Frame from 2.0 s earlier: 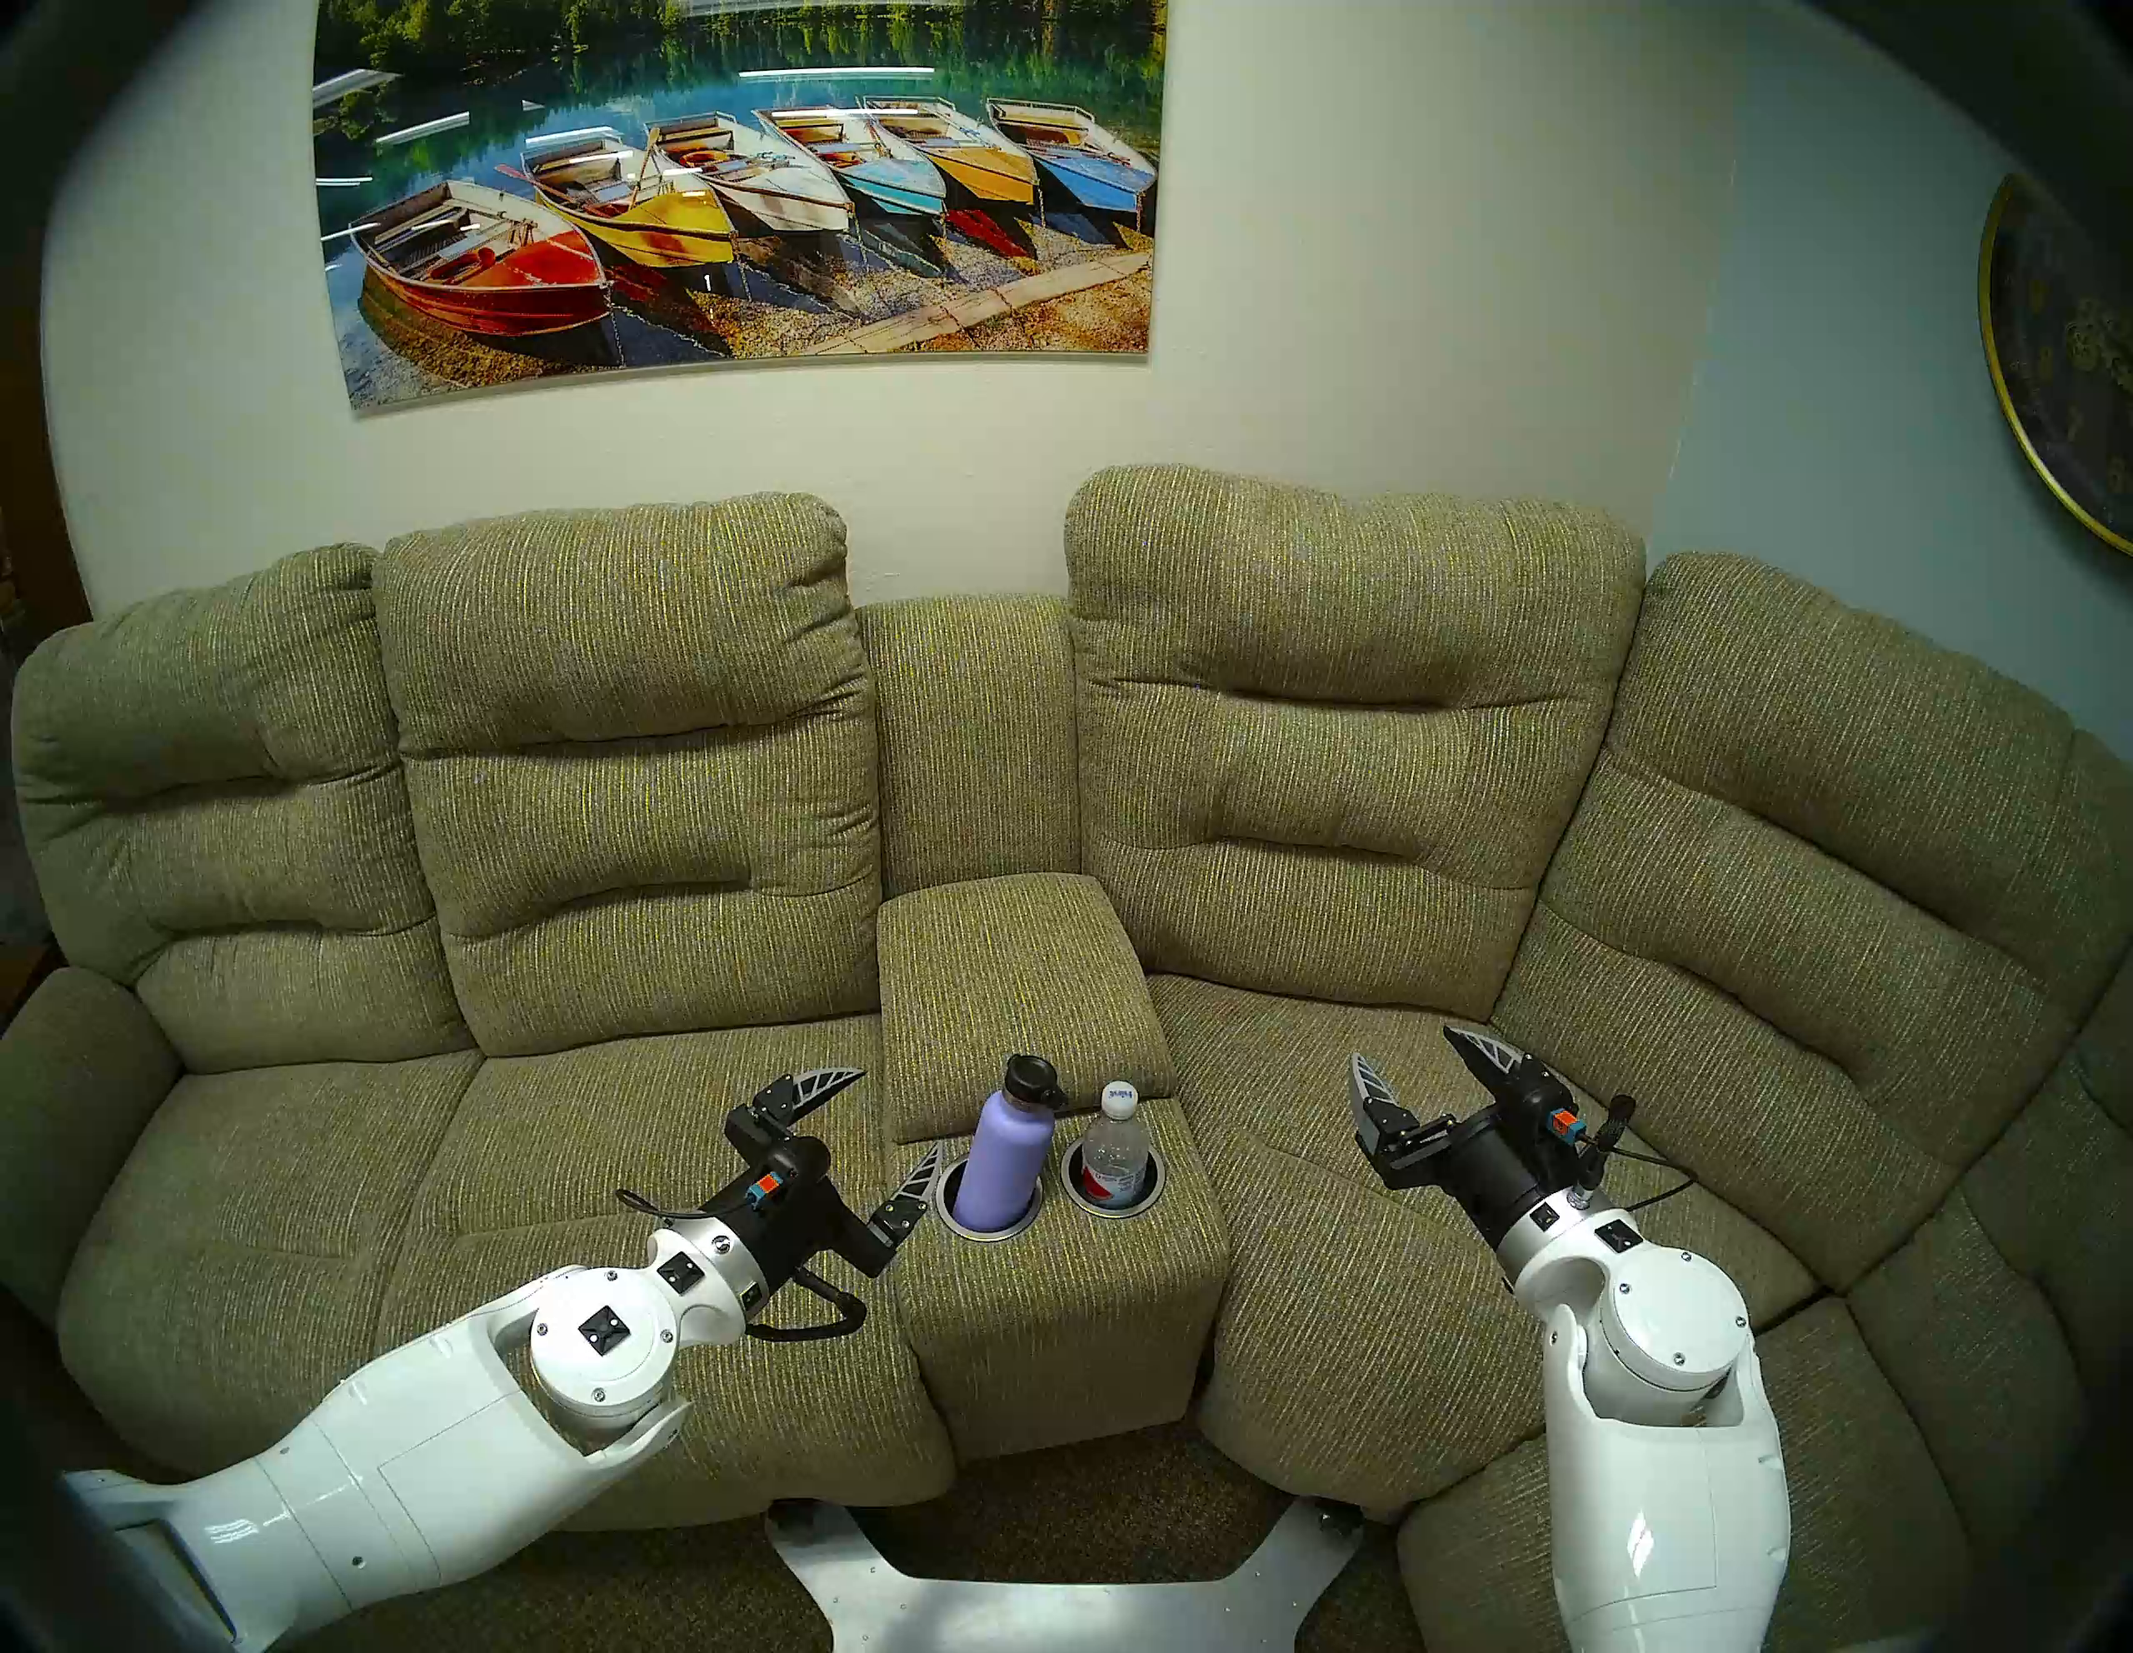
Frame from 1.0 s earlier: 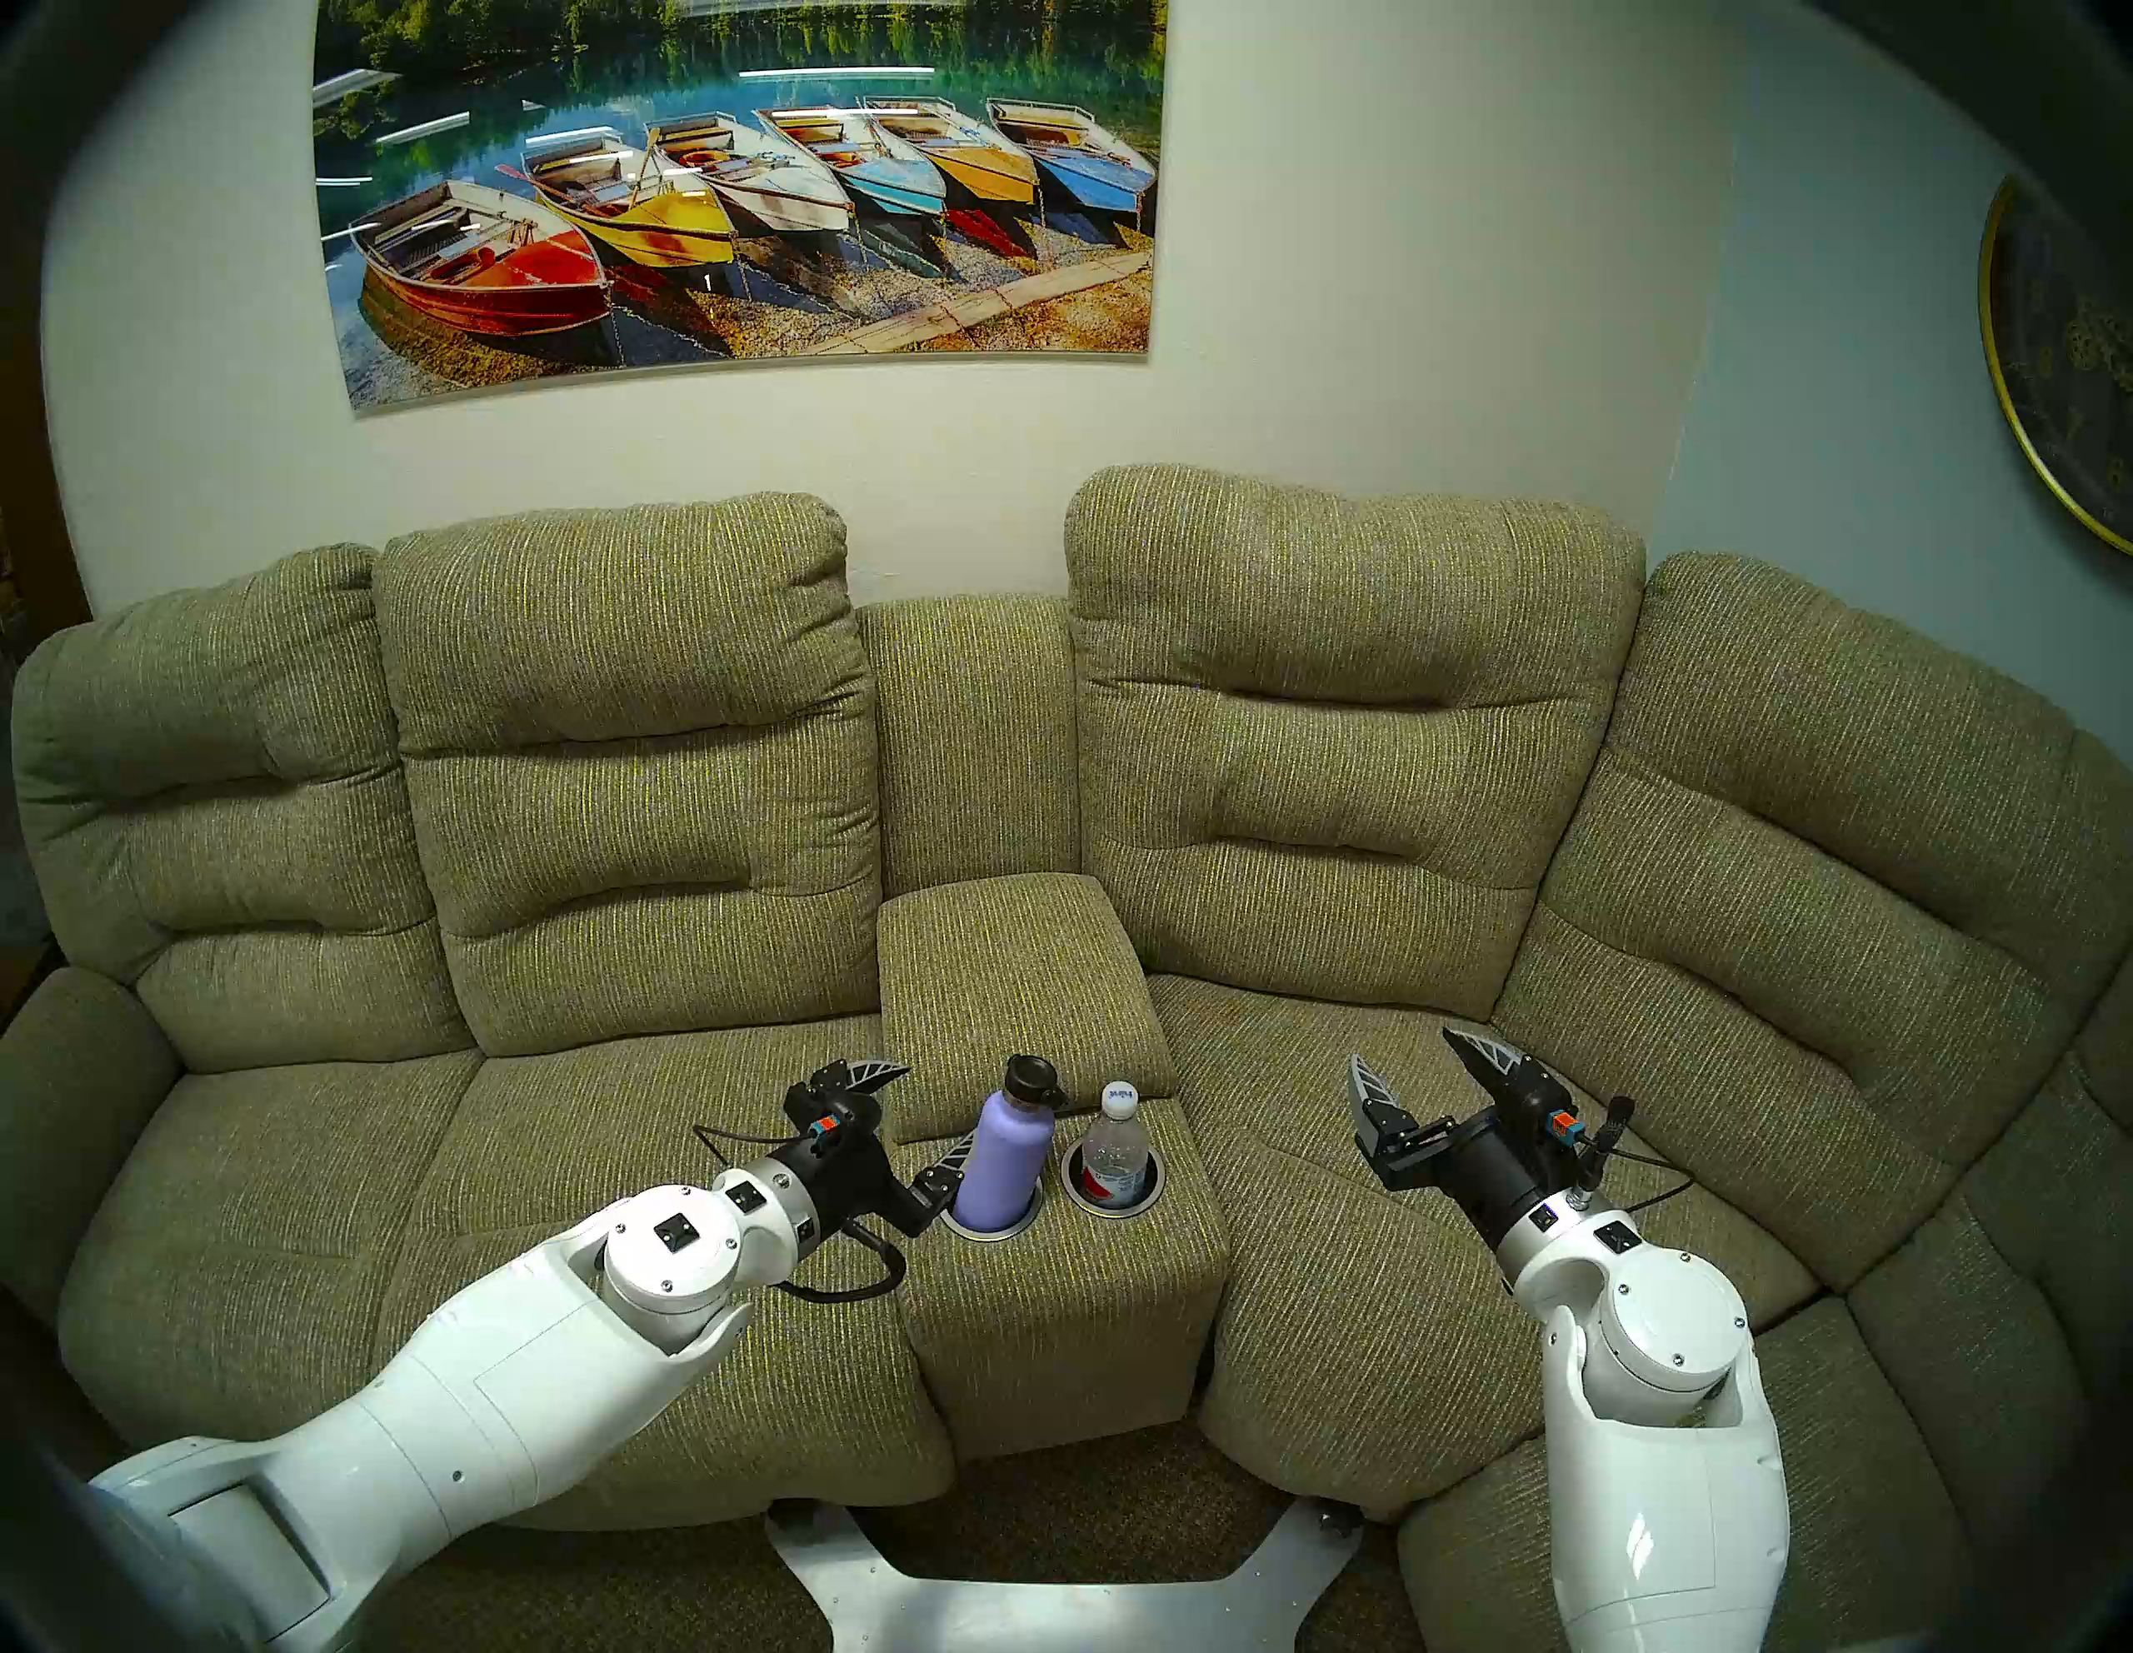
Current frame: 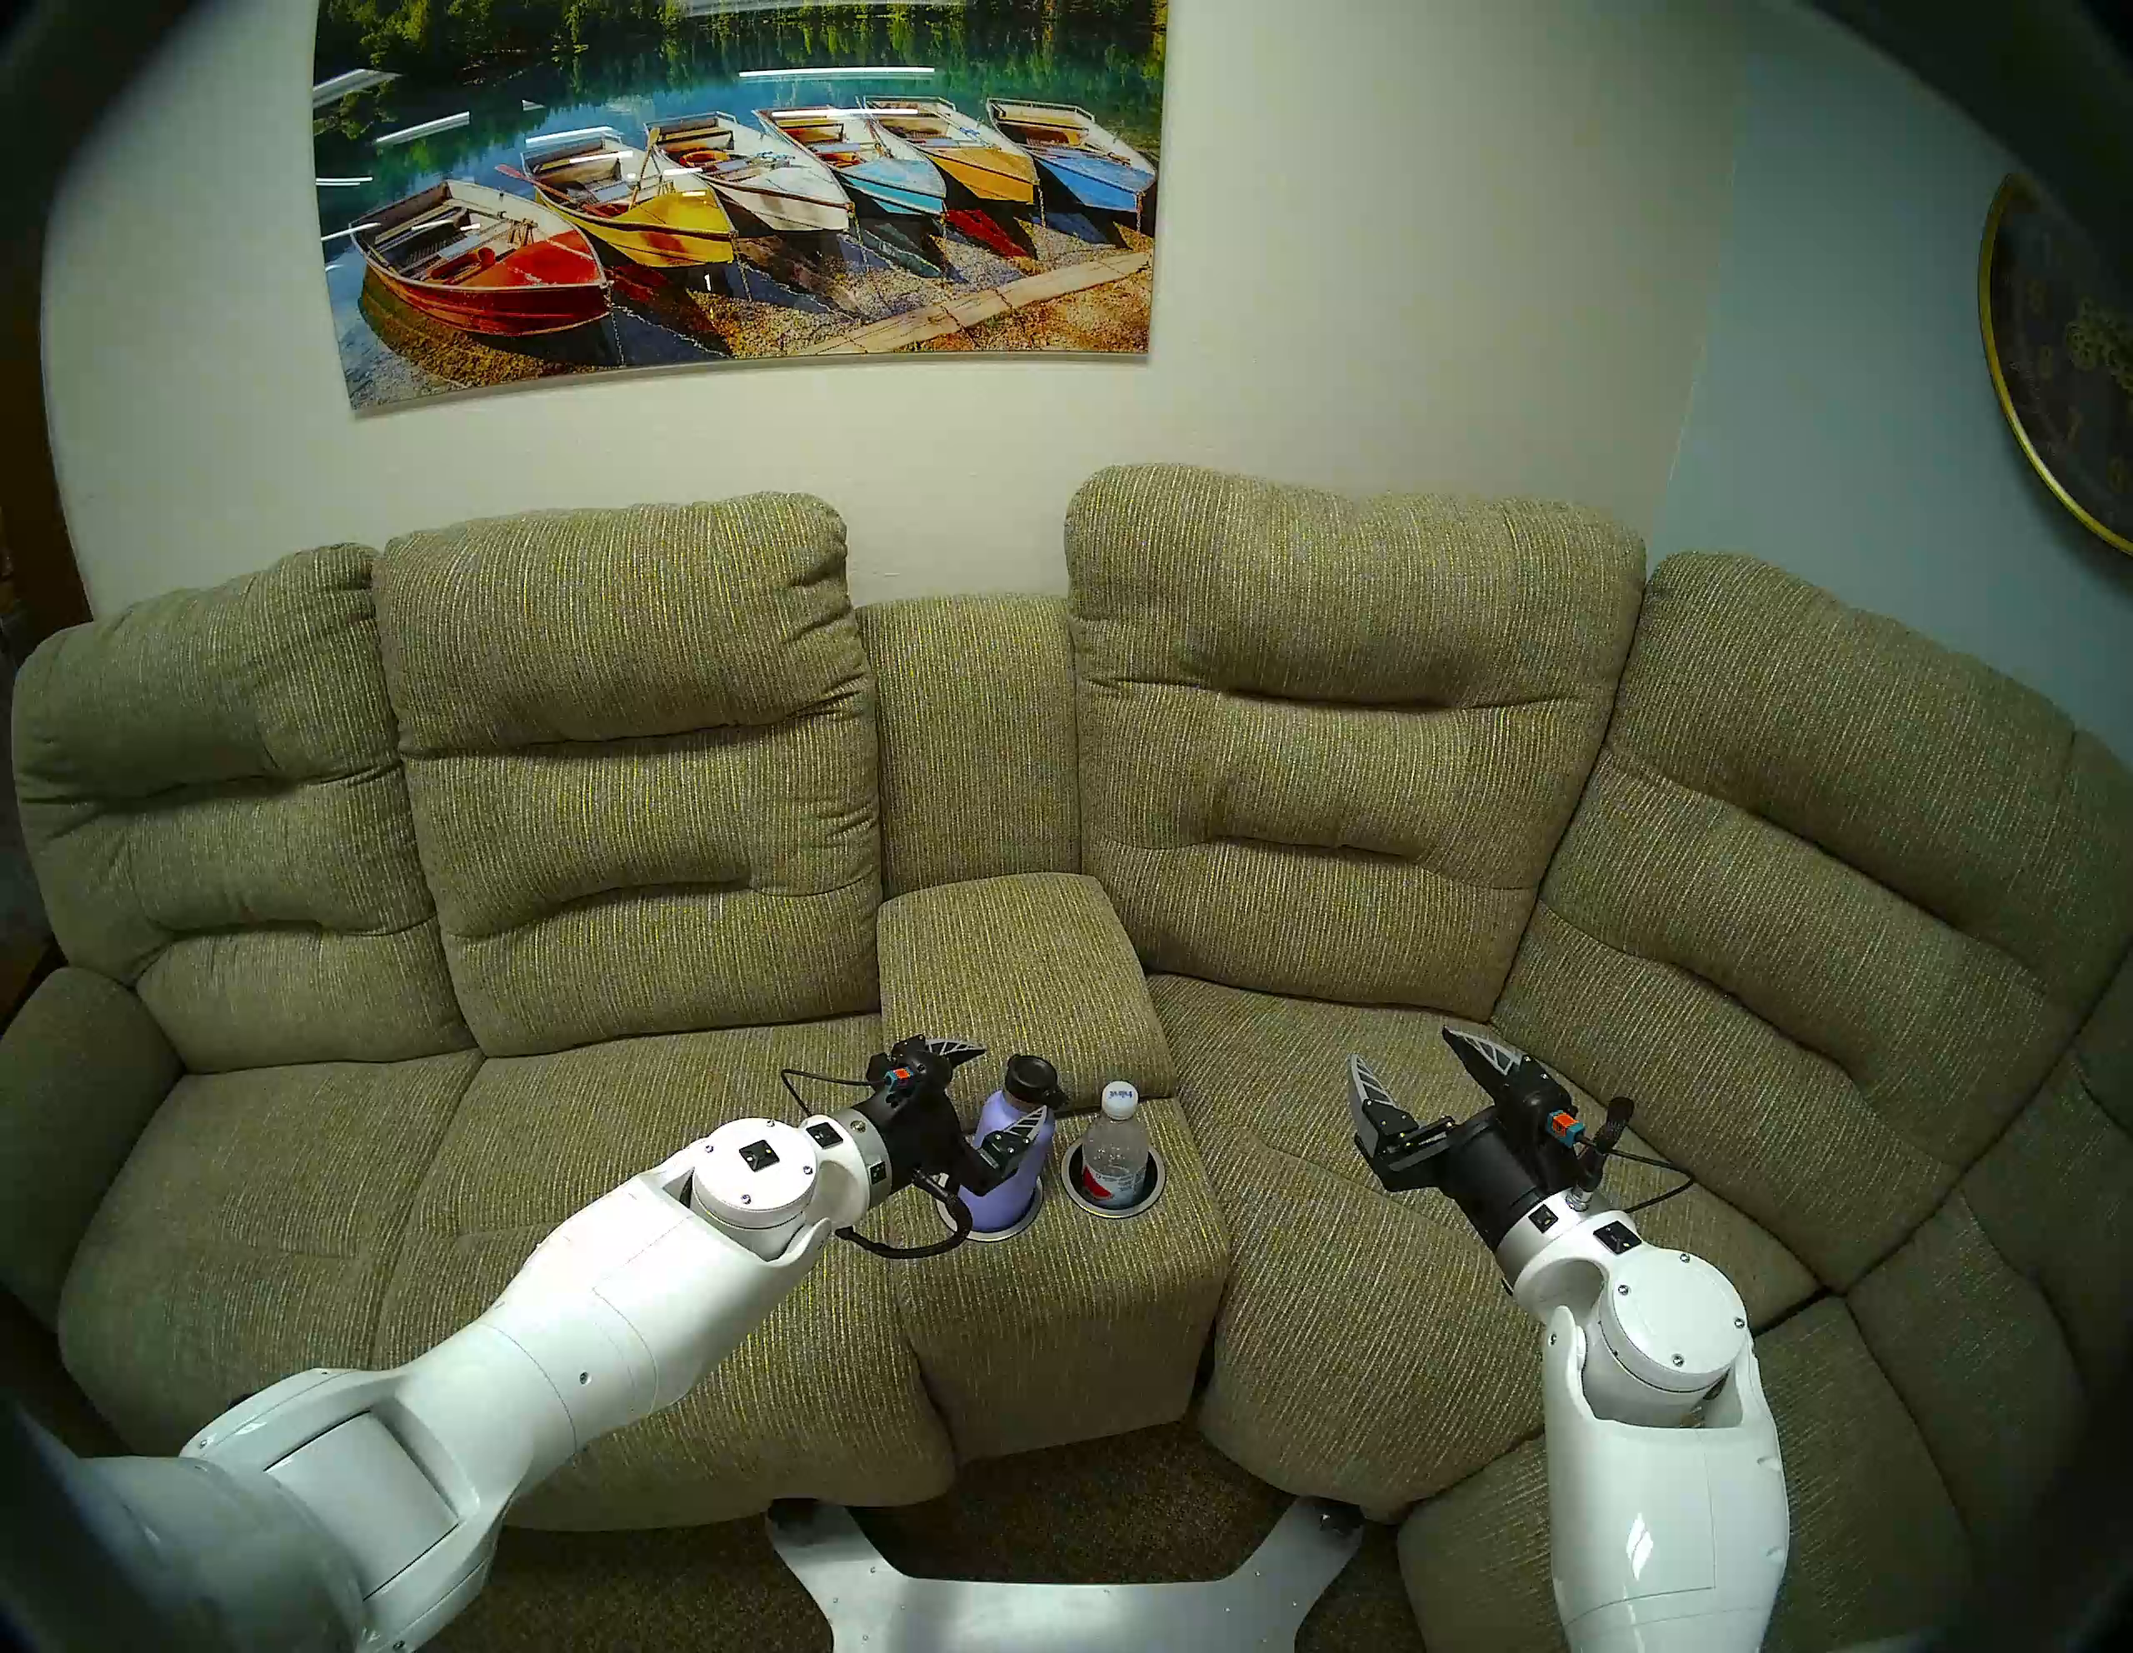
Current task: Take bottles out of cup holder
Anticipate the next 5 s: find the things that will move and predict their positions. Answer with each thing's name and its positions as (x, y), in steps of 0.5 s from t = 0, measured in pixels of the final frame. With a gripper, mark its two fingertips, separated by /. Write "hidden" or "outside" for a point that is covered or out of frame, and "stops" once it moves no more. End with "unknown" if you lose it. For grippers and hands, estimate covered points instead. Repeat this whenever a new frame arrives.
purple bottle with black cap: (1007, 1153) (1007, 1153) (1000, 1150) (1003, 1146) (1000, 1145) (1003, 1131) (999, 1089) (977, 1049) (943, 1043) (896, 1053) (854, 1077)
robot's left gripper: (985, 1053)/(1045, 1108) (977, 1050)/(1035, 1104) (974, 1045)/(1031, 1094) (992, 1042)/(1050, 1090) (985, 1046)/(1045, 1088) (1010, 1049)/(1042, 1069) (1025, 991)/(1054, 1013) (1002, 950)/(1028, 974) (966, 956)/(990, 983) (919, 954)/(942, 985) (861, 979)/(886, 1011)

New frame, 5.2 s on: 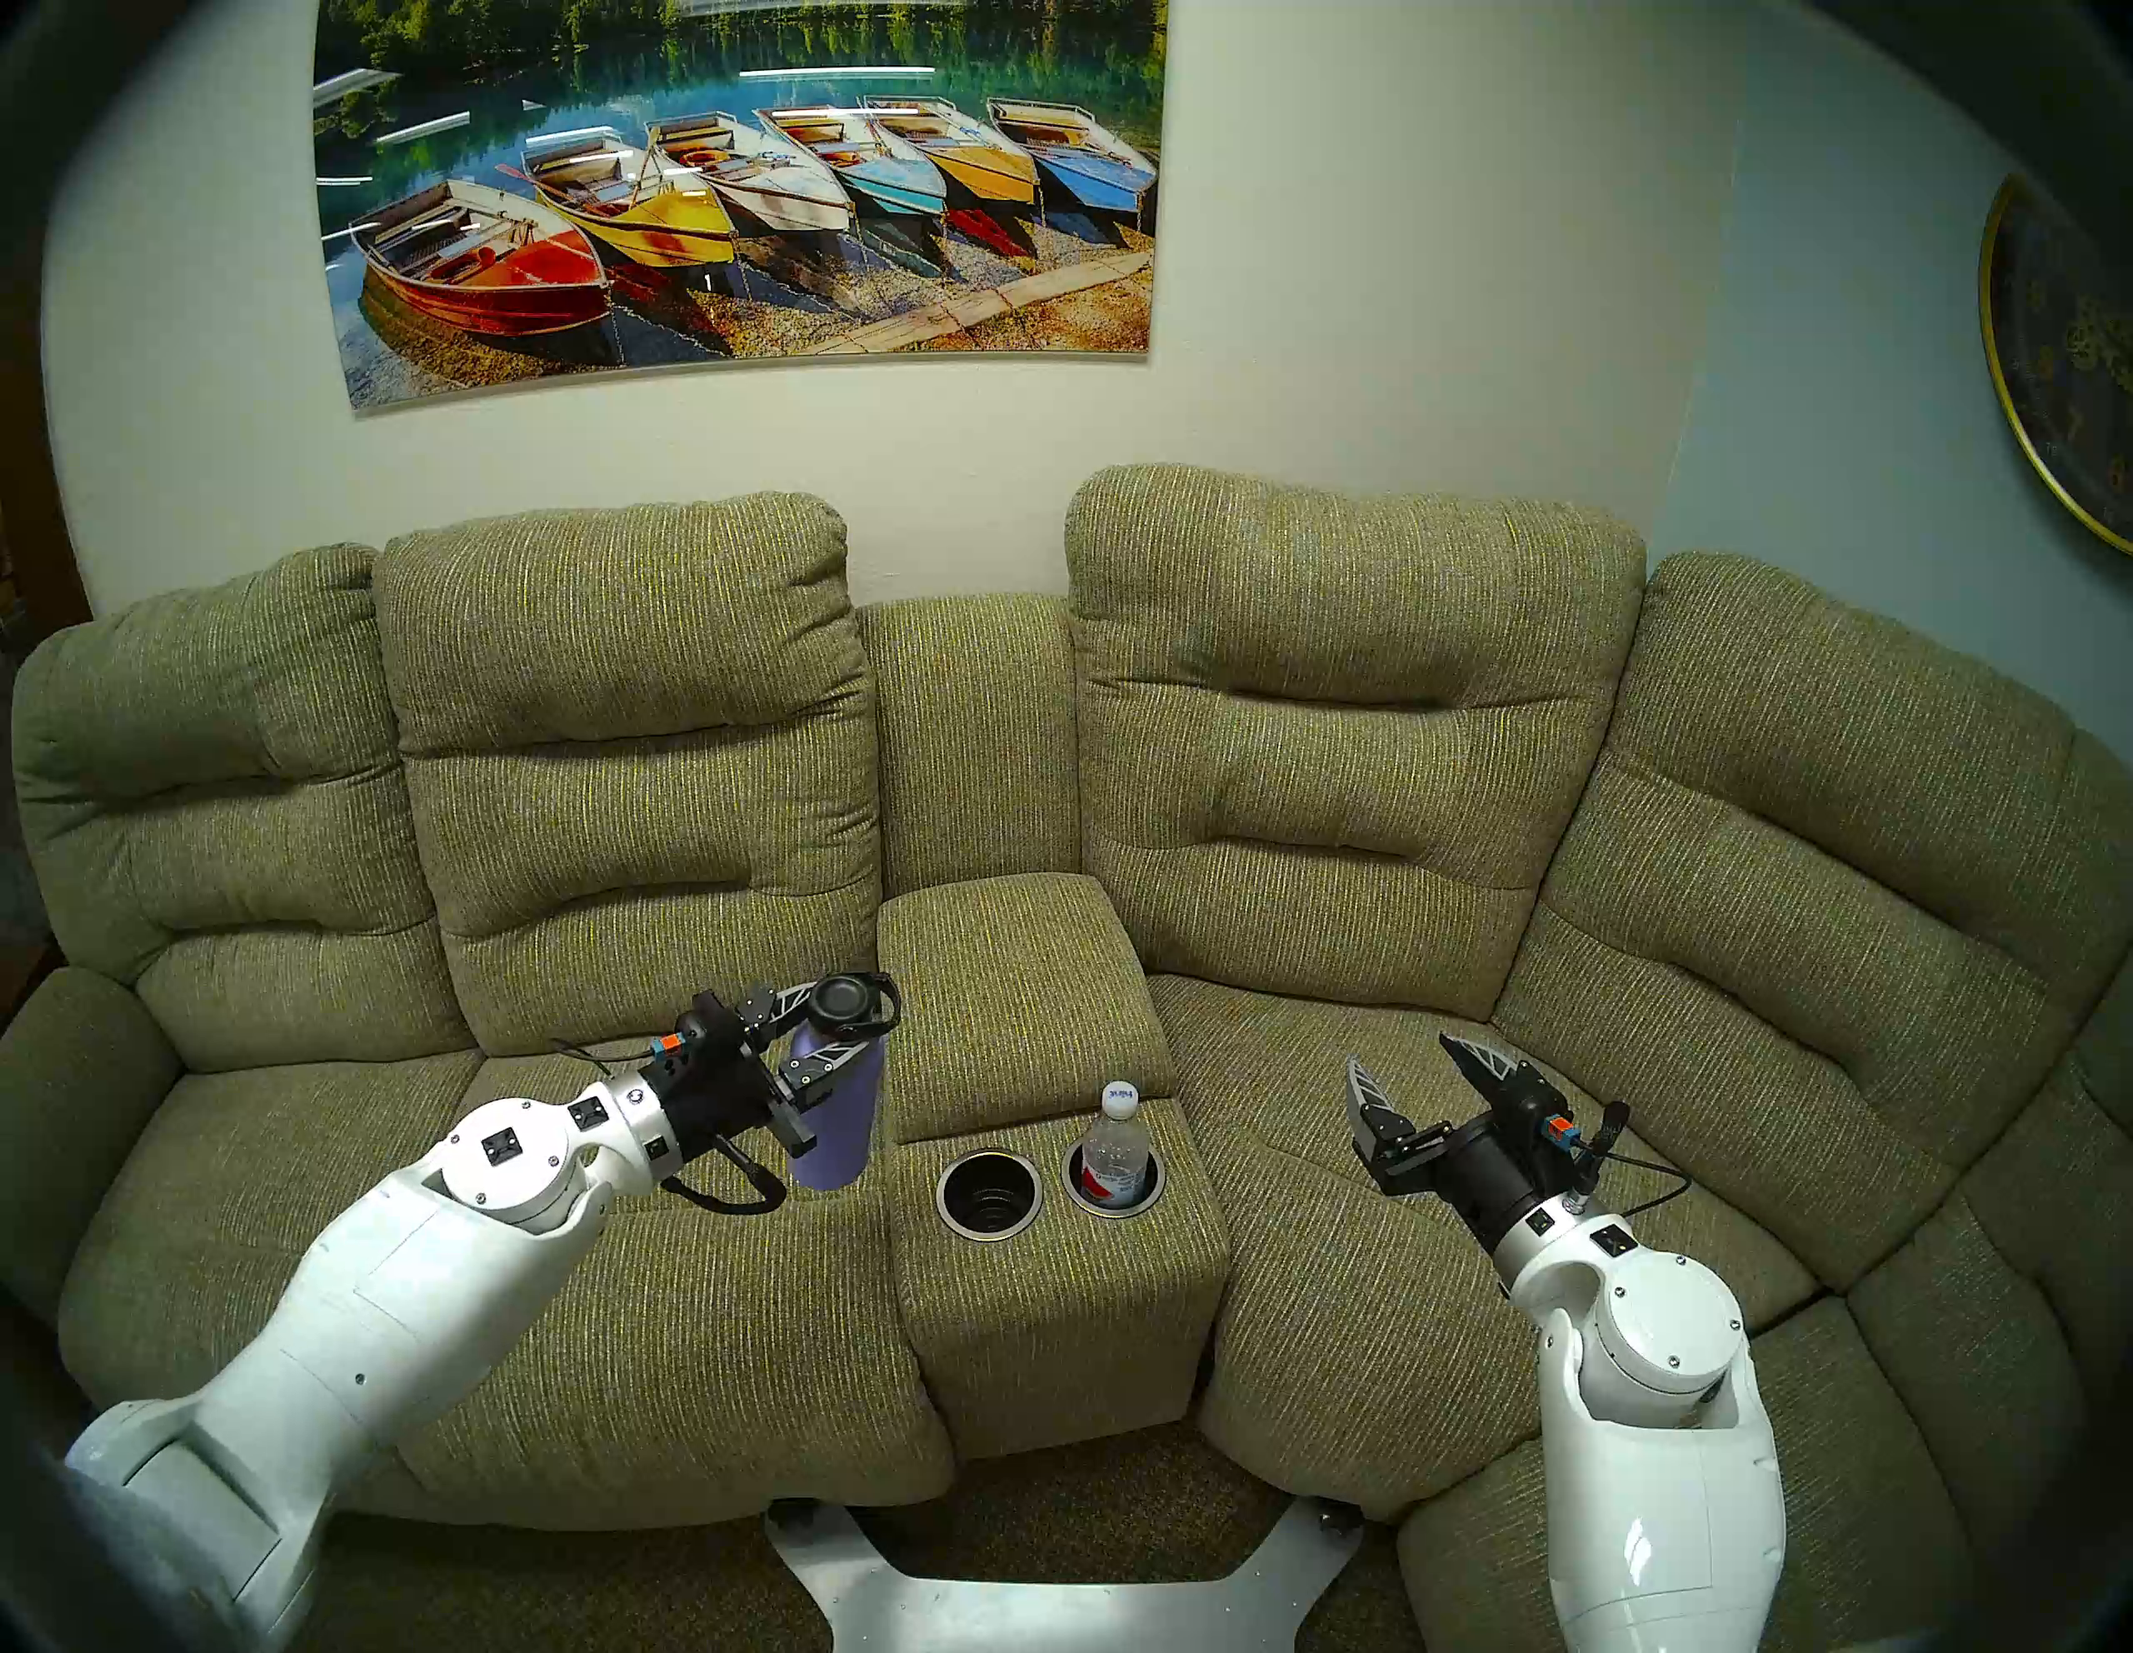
purple bottle with black cap: (837, 1087) (820, 1120) (823, 1104) (827, 1086) (845, 1102) (850, 1117) (857, 1133) stops
robot's left gripper: (854, 992)/(880, 1023) (848, 1025)/(877, 1054) (843, 1020)/(877, 1044) (839, 983)/(876, 1002) (852, 1037)/(889, 1053) (846, 1054)/(883, 1067) (874, 1060)/(908, 1075) (886, 1077)/(917, 1095) (881, 1066)/(935, 1100) (871, 1020)/(942, 1060) (965, 965)/(1036, 1015)

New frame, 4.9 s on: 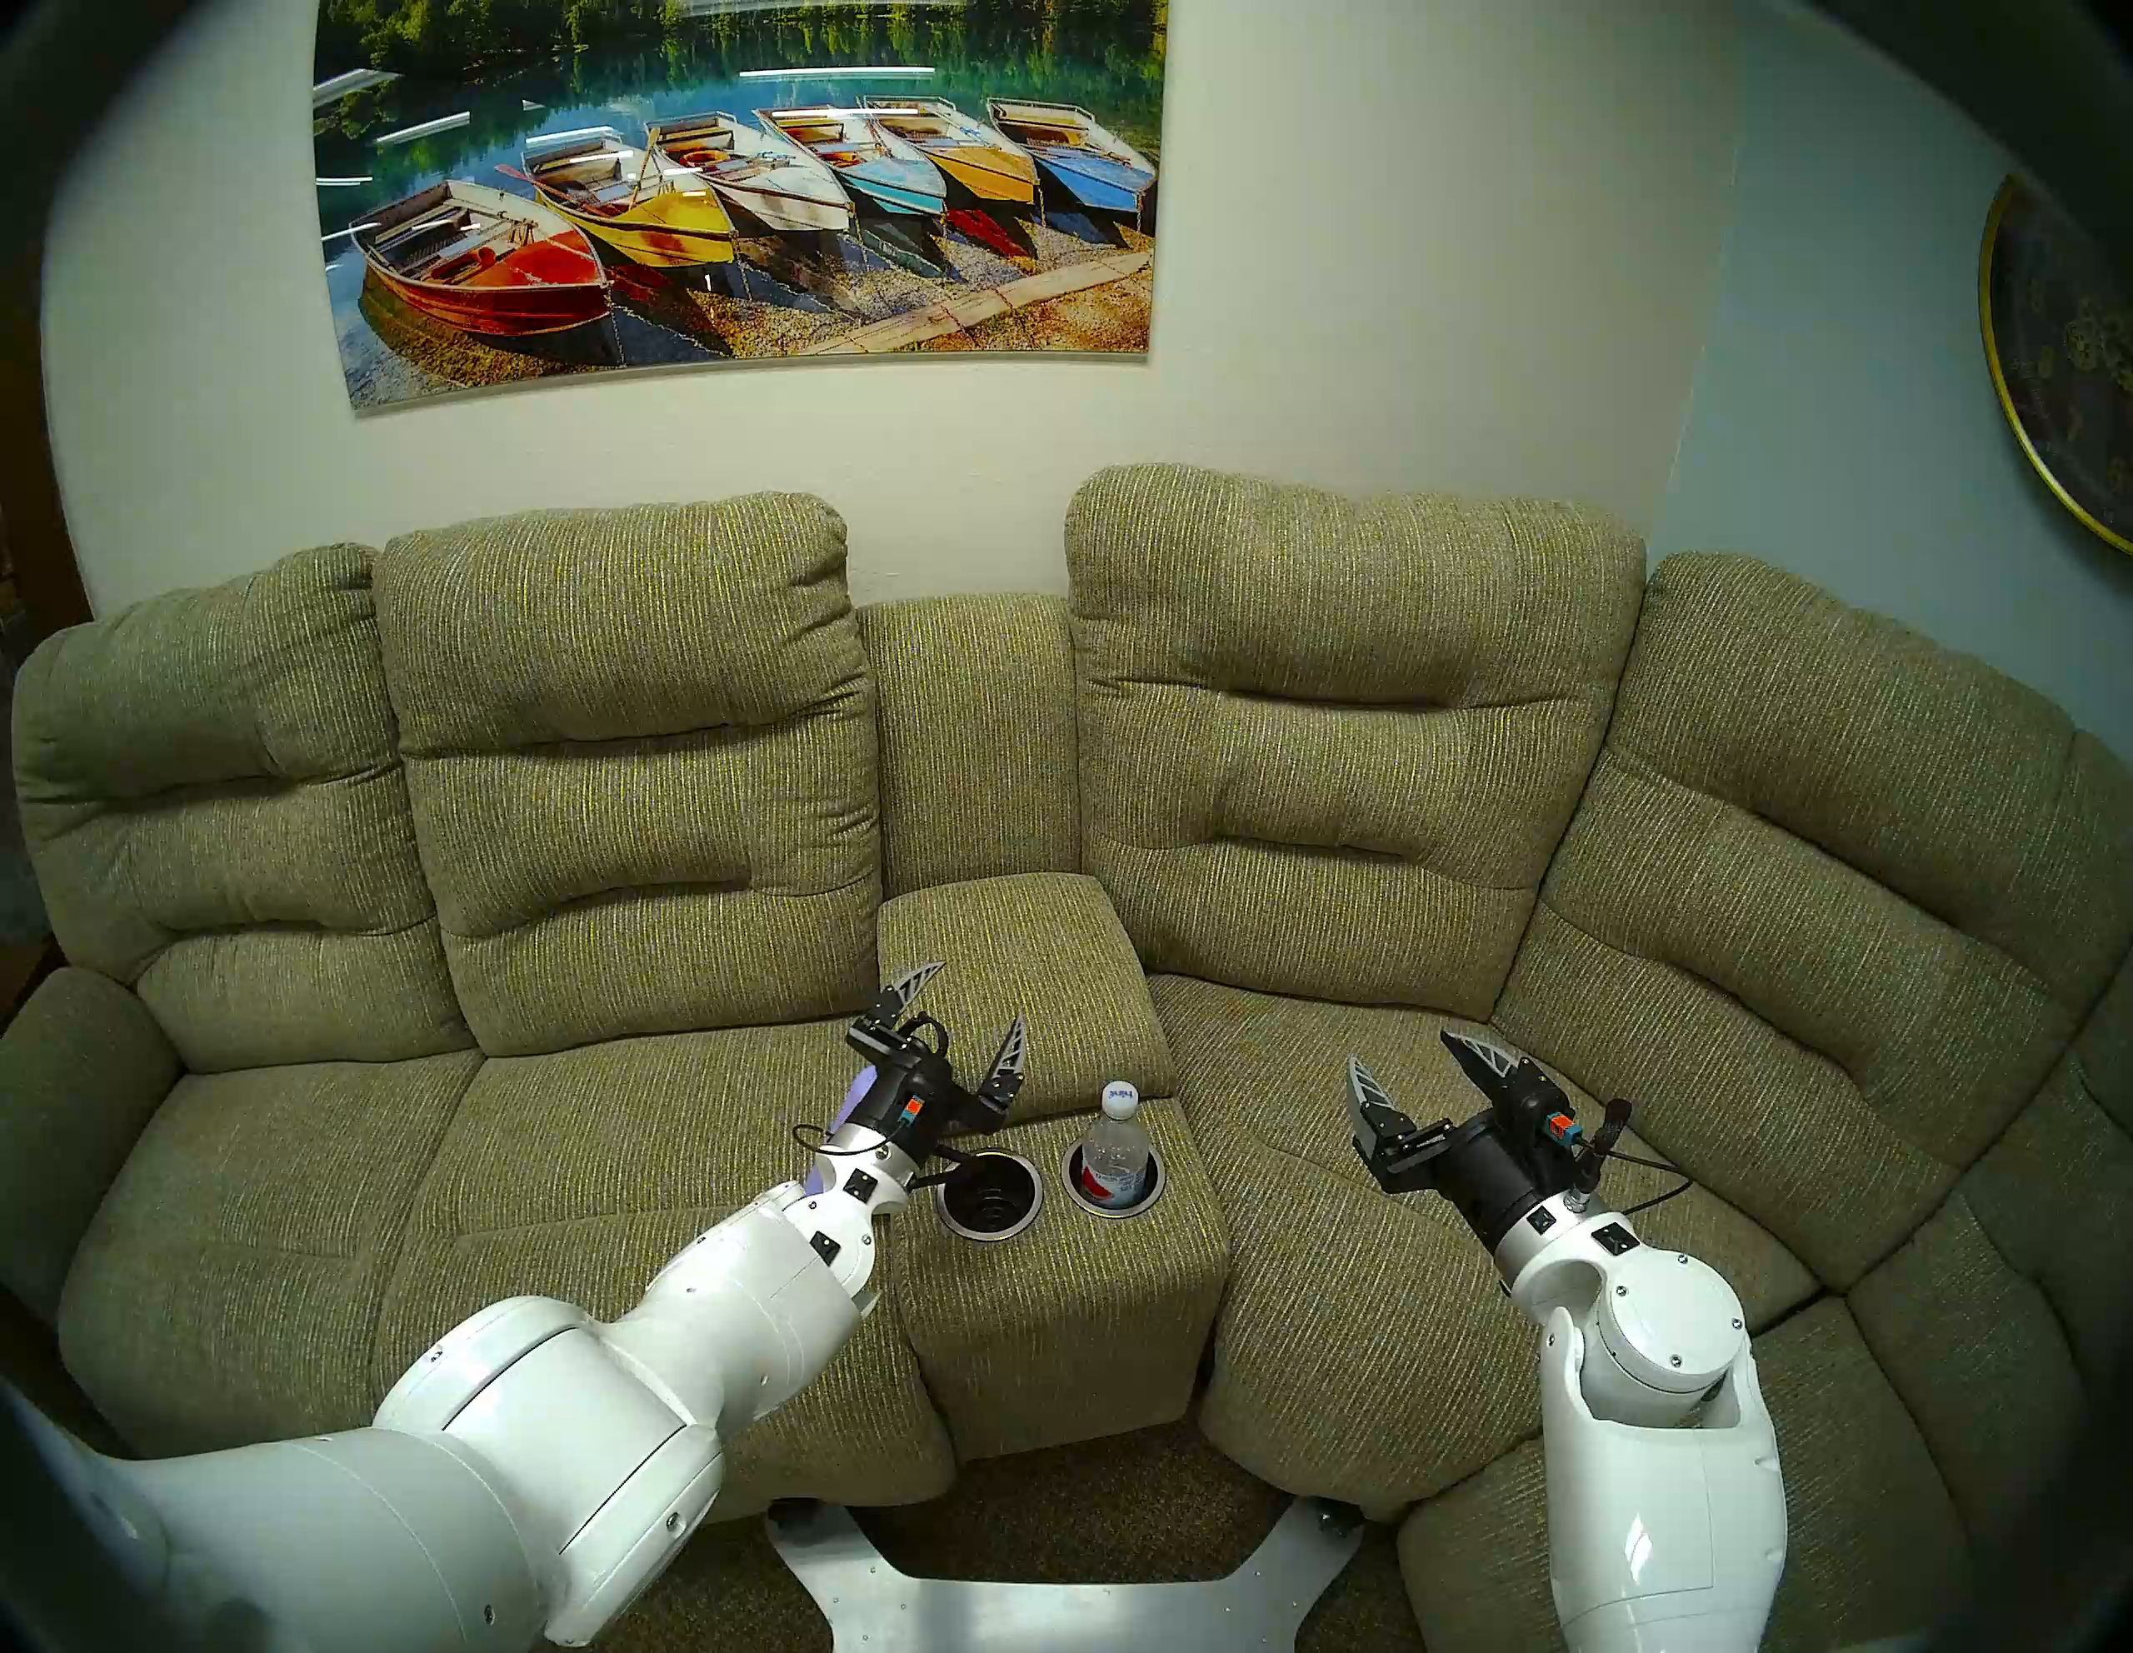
robot's left gripper: (943, 967)/(1016, 1014) (996, 974)/(1068, 1030) (1038, 1027)/(1105, 1090) (1060, 1058)/(1122, 1119) (1027, 1059)/(1090, 1108) (1025, 1068)/(1086, 1117) (1033, 1070)/(1092, 1119) (1047, 1049)/(1105, 1098) (1085, 1055)/(1141, 1107) stops

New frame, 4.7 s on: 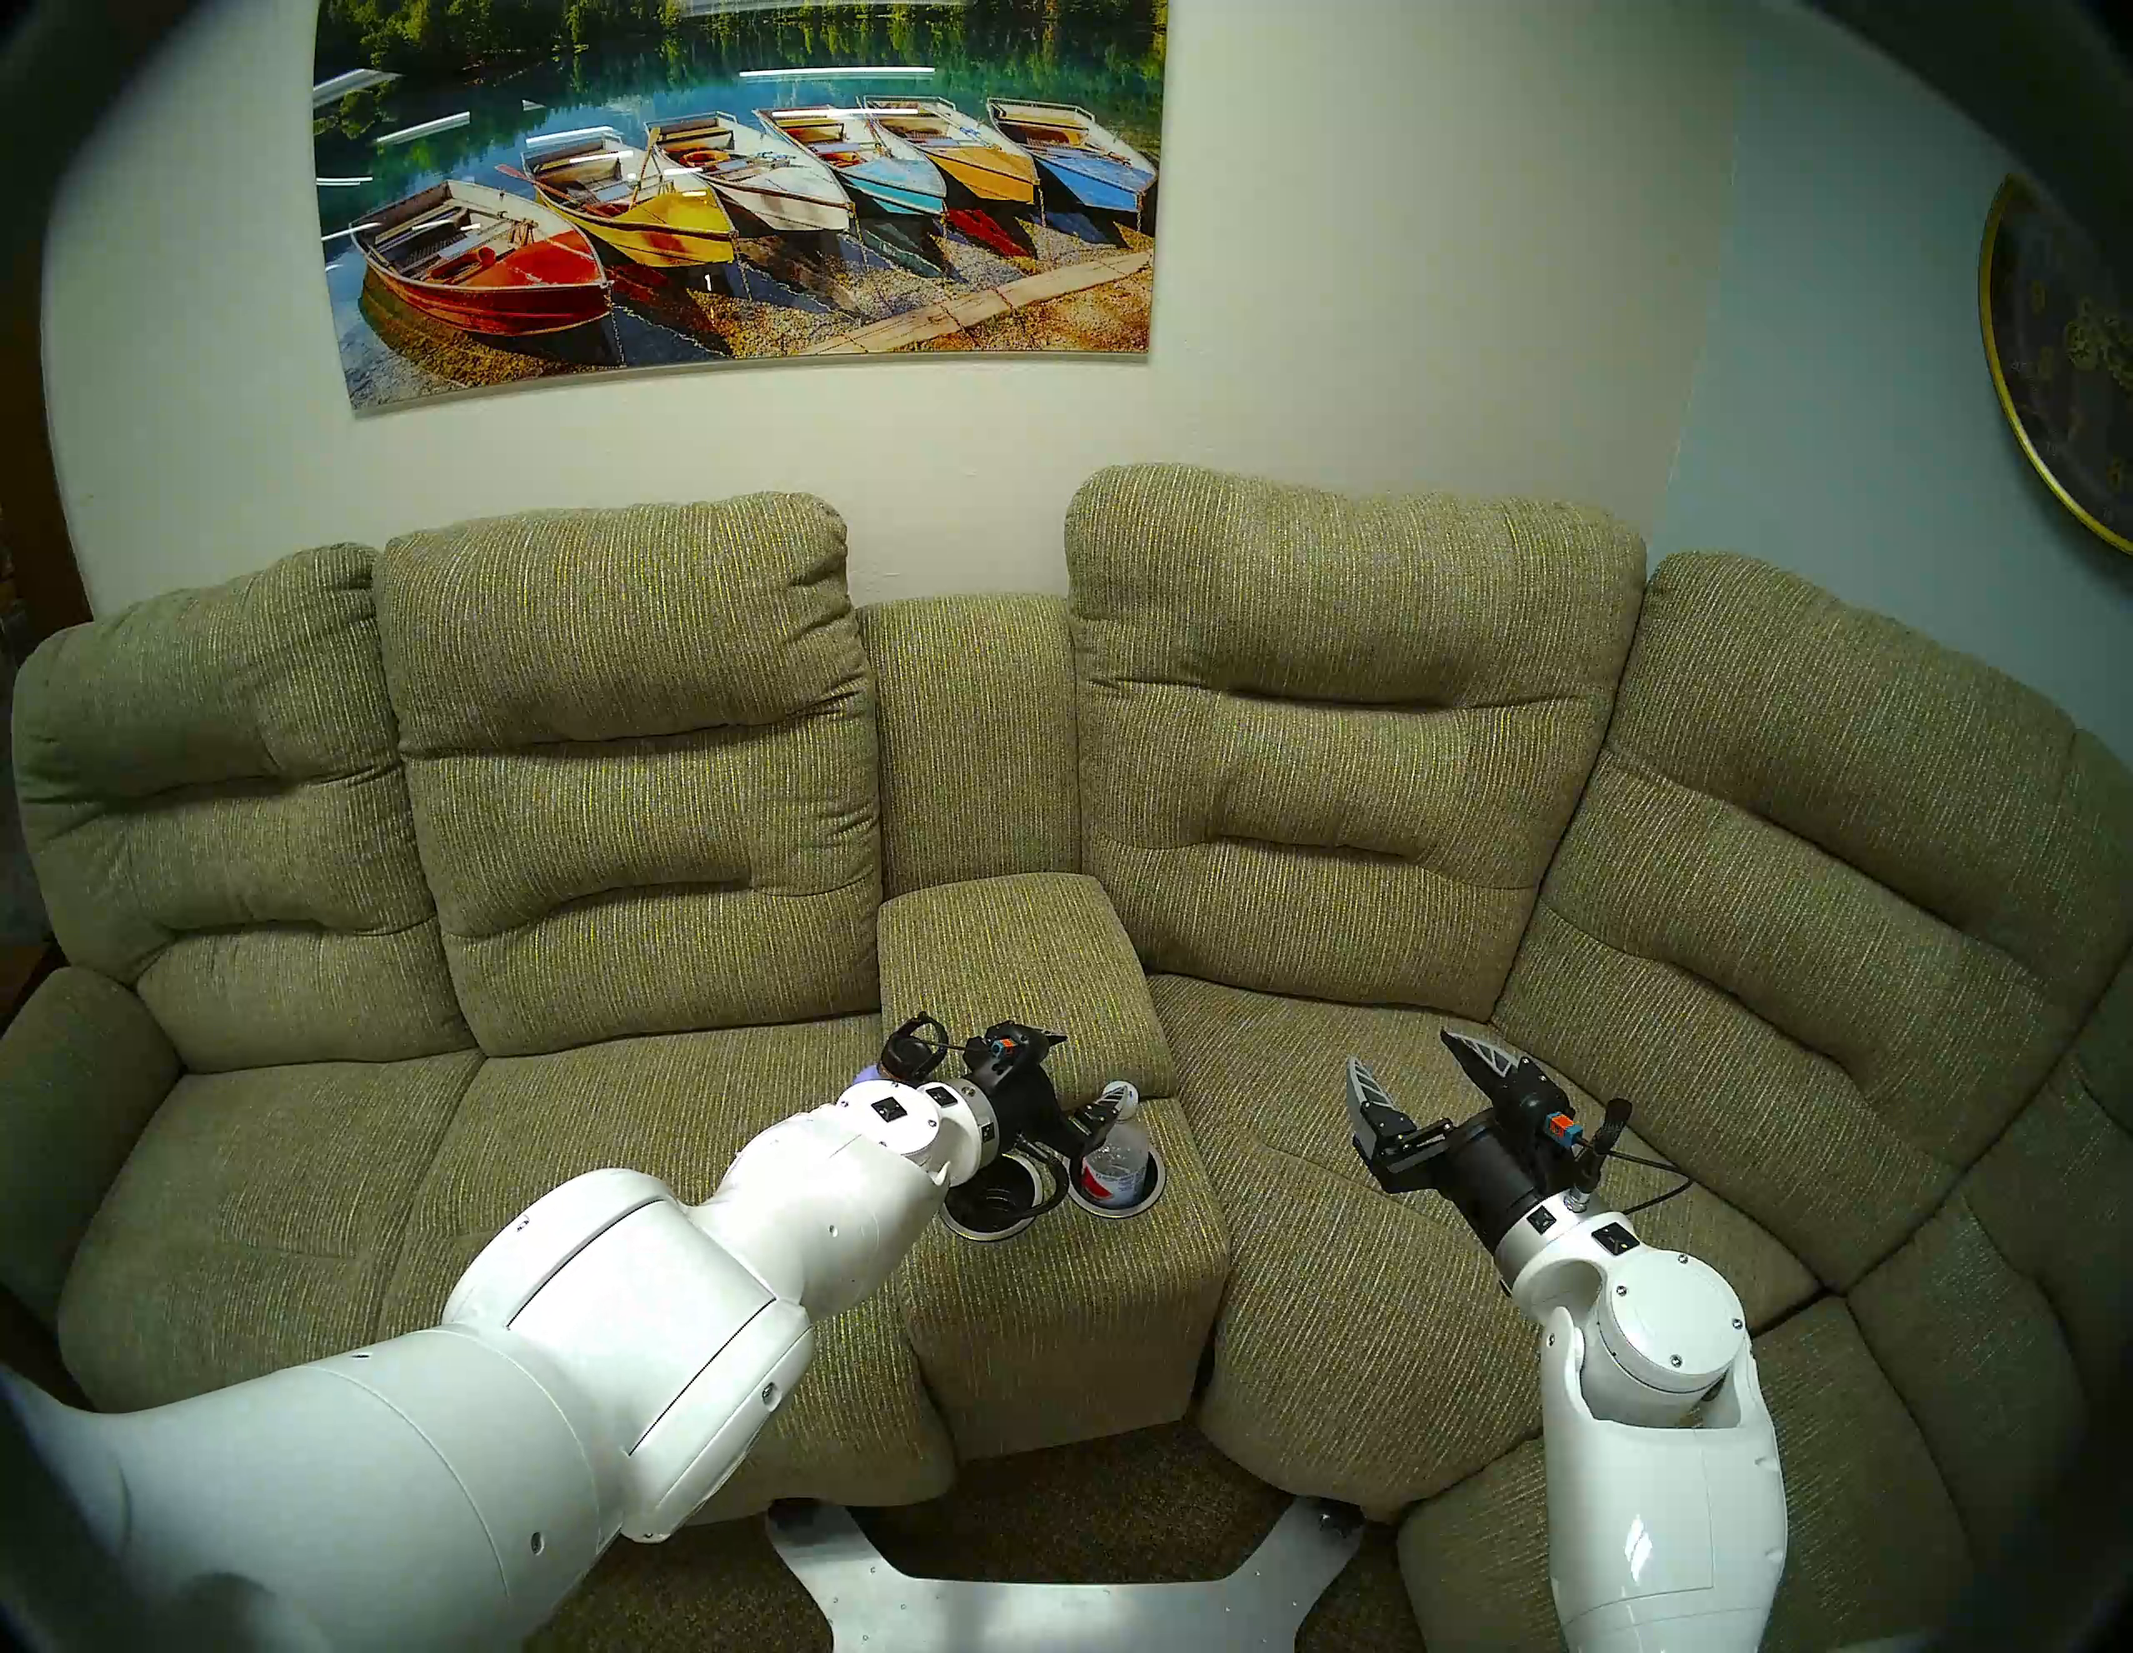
robot's left gripper: (1067, 1040)/(1126, 1088) (1097, 1039)/(1153, 1091) (1110, 1026)/(1167, 1080) (1125, 1064)/(1179, 1124) (1108, 1052)/(1167, 1108) (1095, 1064)/(1154, 1117) (1085, 1072)/(1144, 1123) (1081, 1075)/(1140, 1127) (1085, 1074)/(1142, 1126) (1110, 1094)/(1129, 1112) (1118, 1096)/(1136, 1115)

